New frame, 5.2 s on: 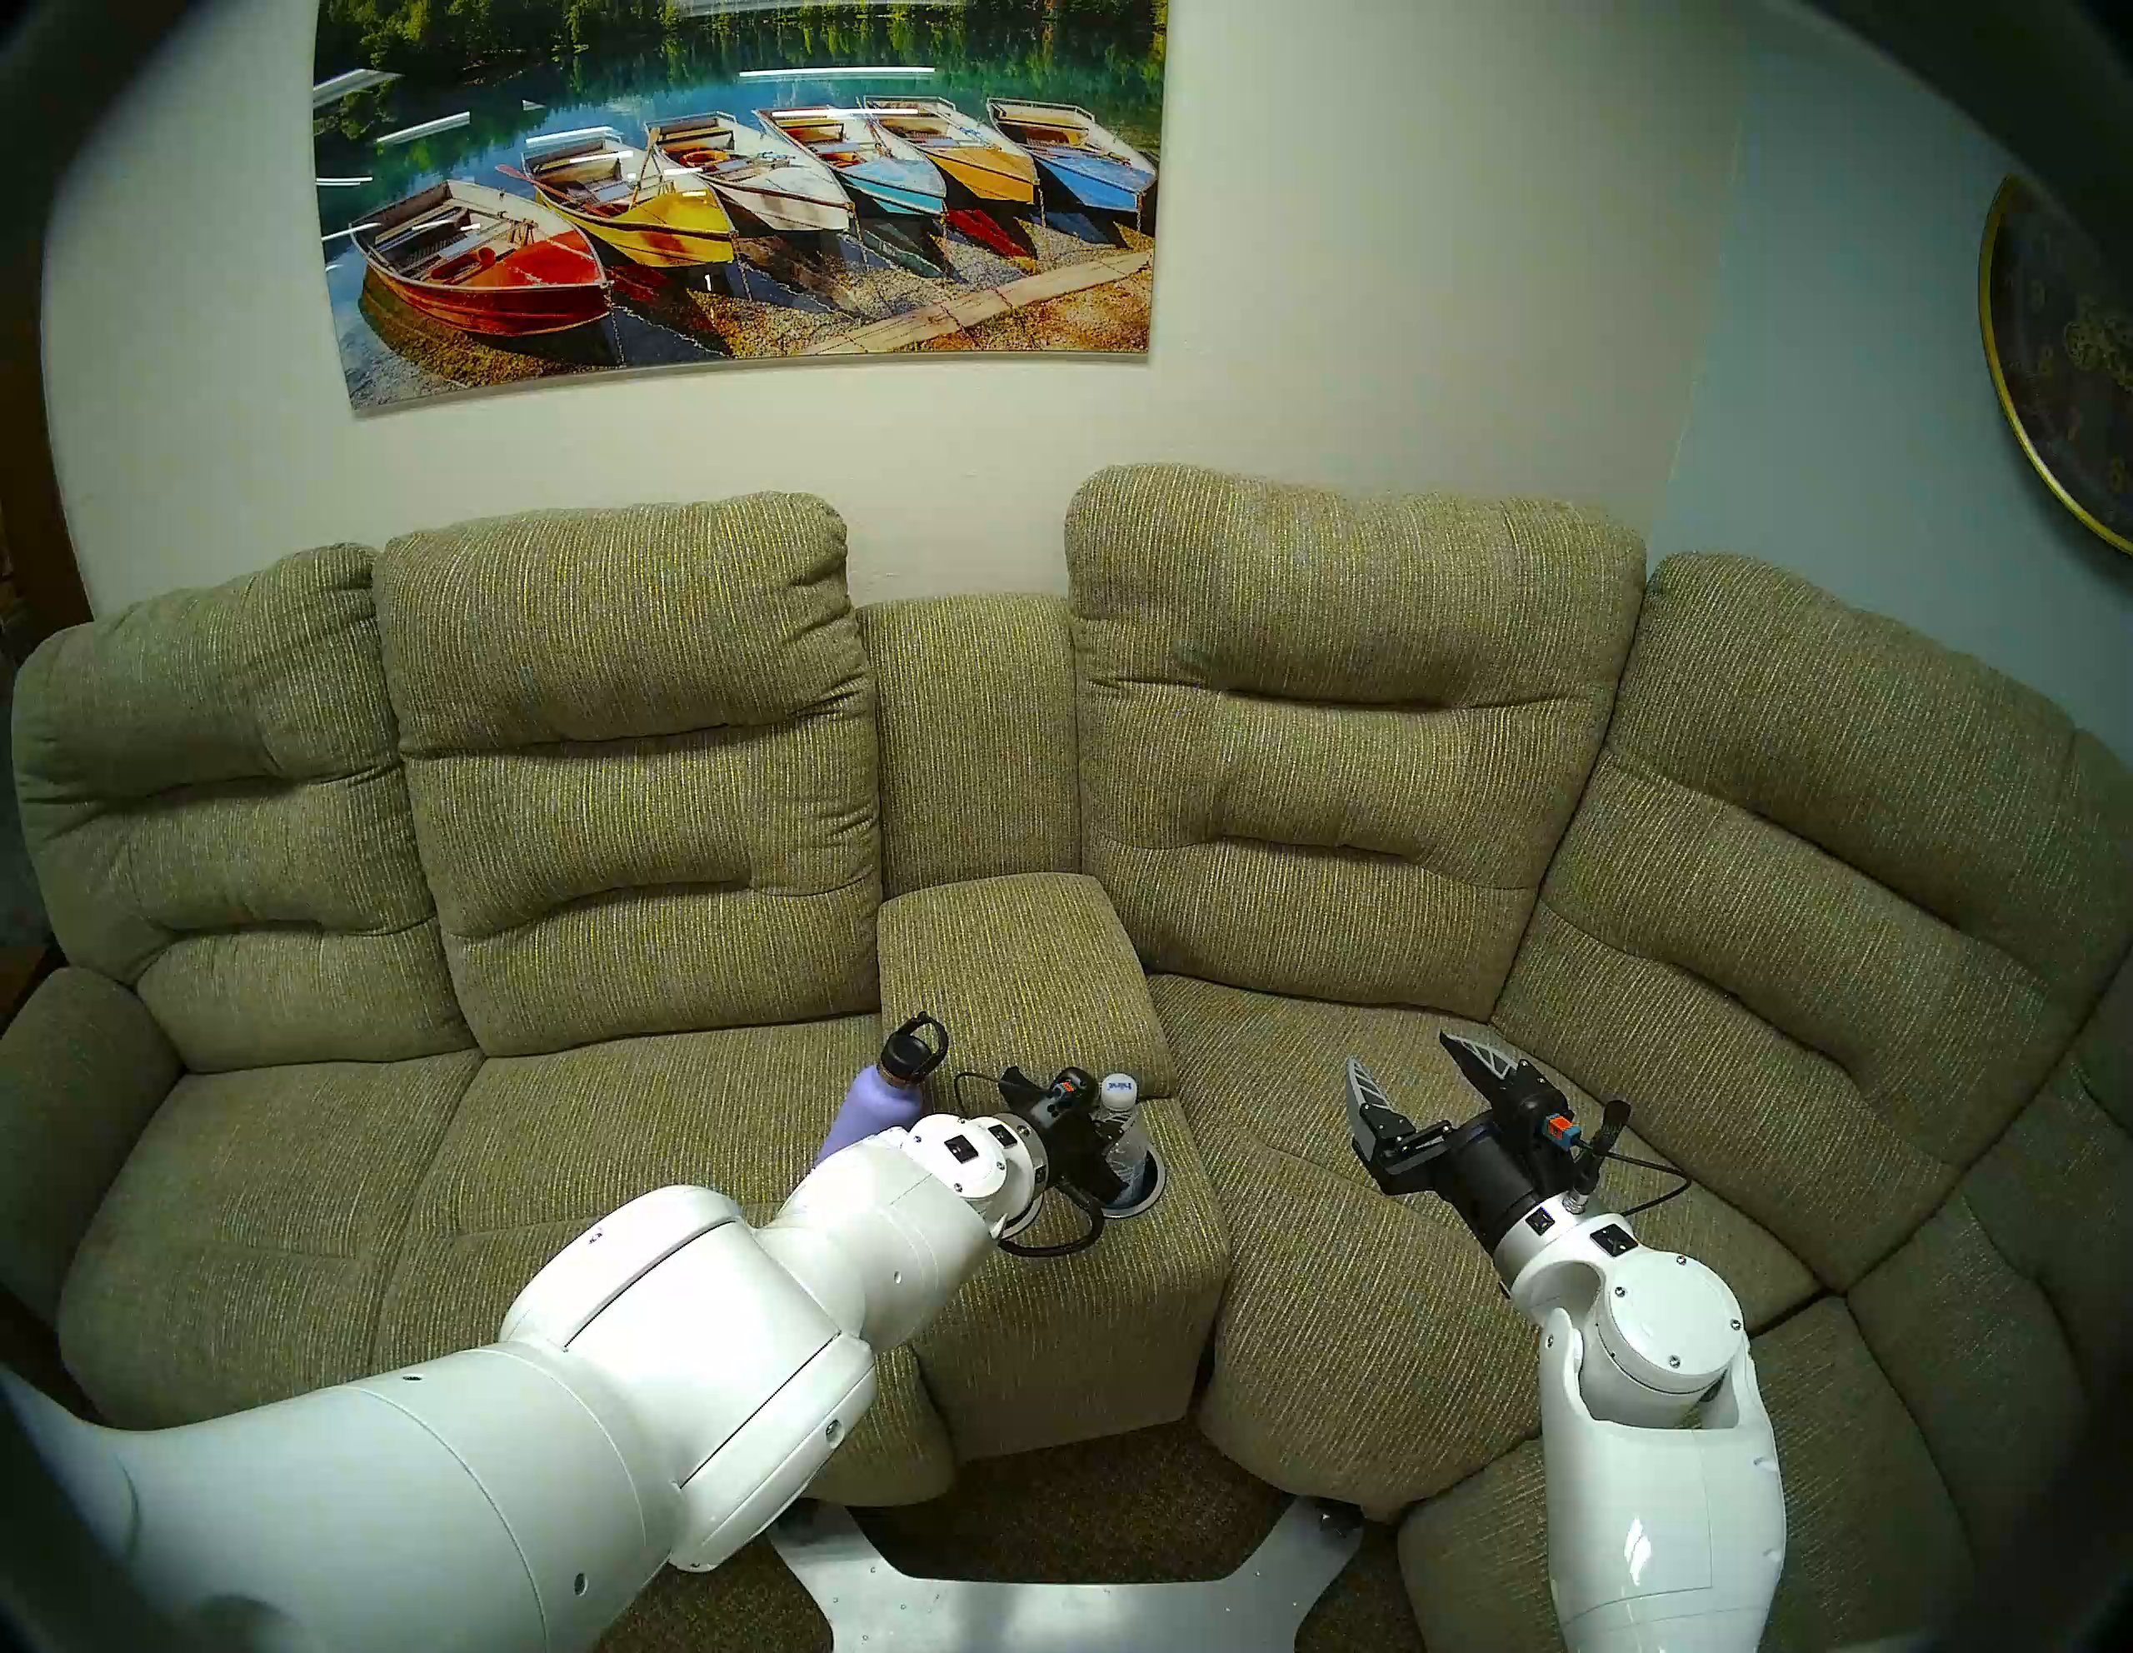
clear plastic water bottle: (1113, 1153) (1107, 1140) (1107, 1113) (1087, 1056) (1056, 987) (980, 943) (903, 943) (840, 1007) (803, 1067) (787, 1110) (818, 1164)
robot's left gripper: (1114, 1095)/(1132, 1113) (1105, 1076)/(1123, 1095) (1106, 1047)/(1125, 1067) (1109, 988)/(1129, 1008) (1091, 915)/(1111, 936) (1007, 870)/(1029, 886) (923, 868)/(949, 882) (860, 936)/(885, 950) (824, 1000)/(848, 1017) (805, 1043)/(829, 1060) (836, 1085)/(863, 1101)

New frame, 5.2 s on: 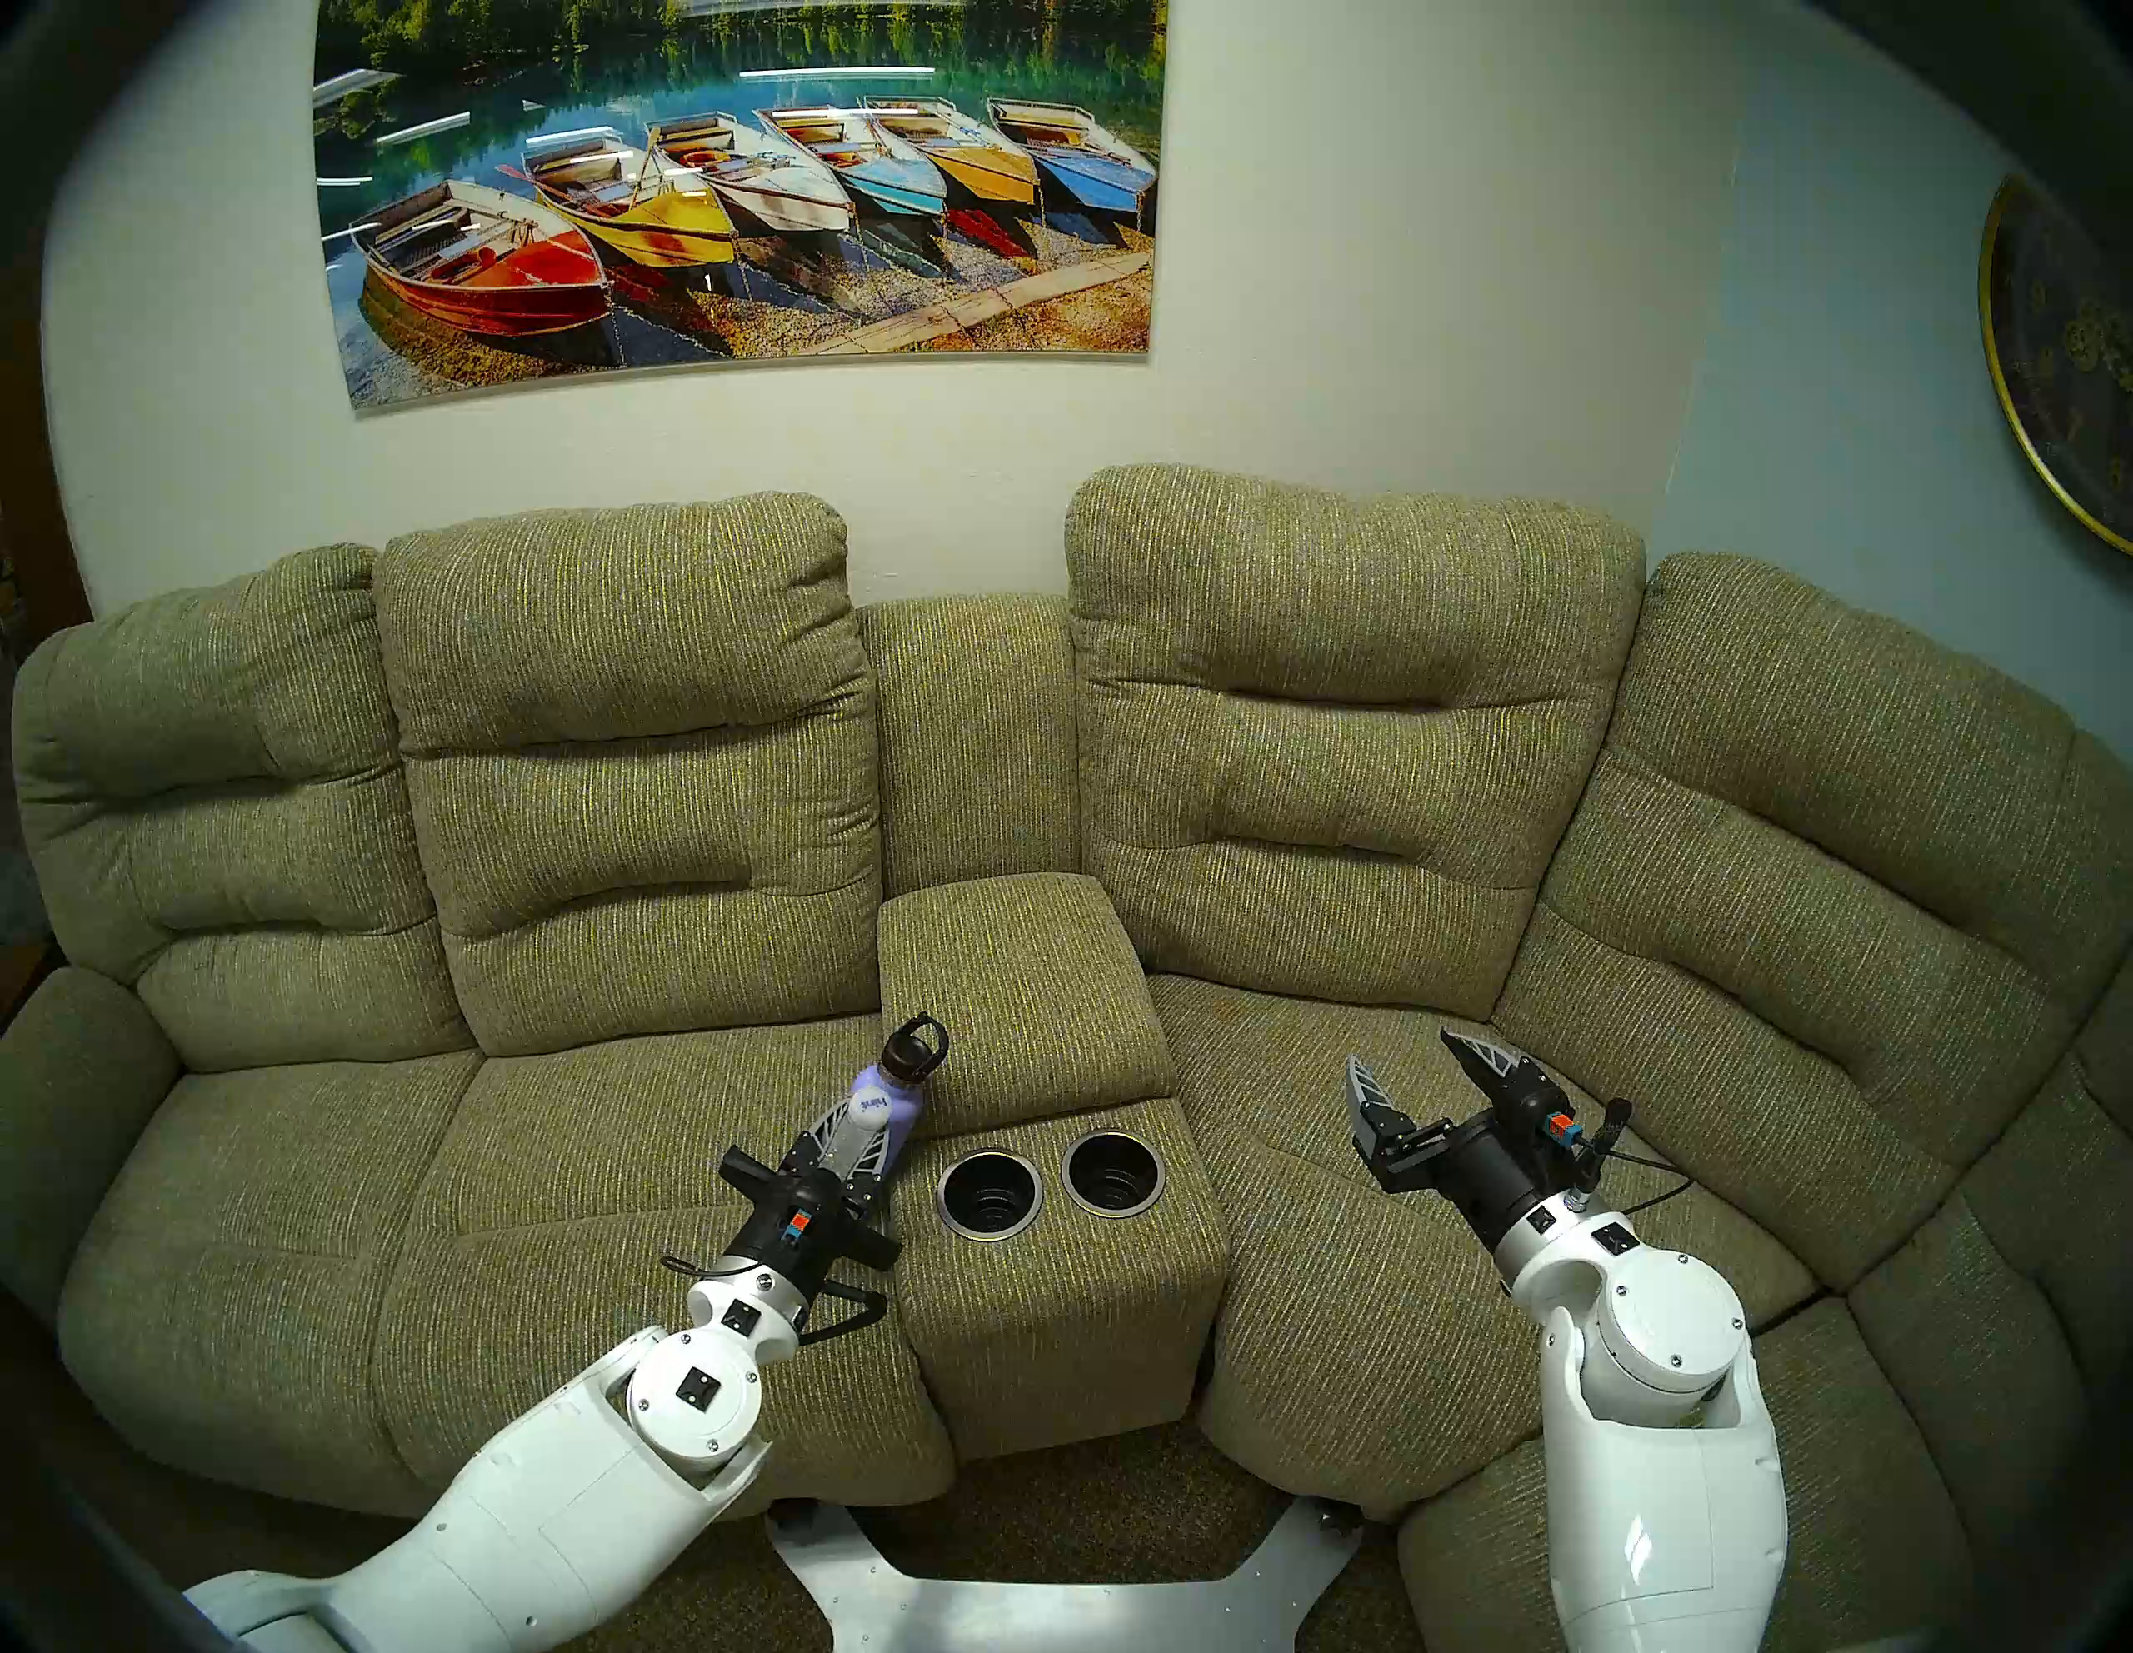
clear plastic water bottle: (830, 1186) (833, 1210) (843, 1211) (859, 1203) (871, 1203) stops
robot's left gripper: (857, 1106)/(883, 1121) (860, 1144)/(886, 1158) (861, 1142)/(887, 1155) (883, 1132)/(908, 1144) (901, 1135)/(924, 1149) (883, 1099)/(953, 1140) (899, 1091)/(972, 1135) (957, 1048)/(1030, 1099) (1023, 971)/(1104, 1029) (1004, 989)/(1085, 1051) (984, 1001)/(1066, 1063)

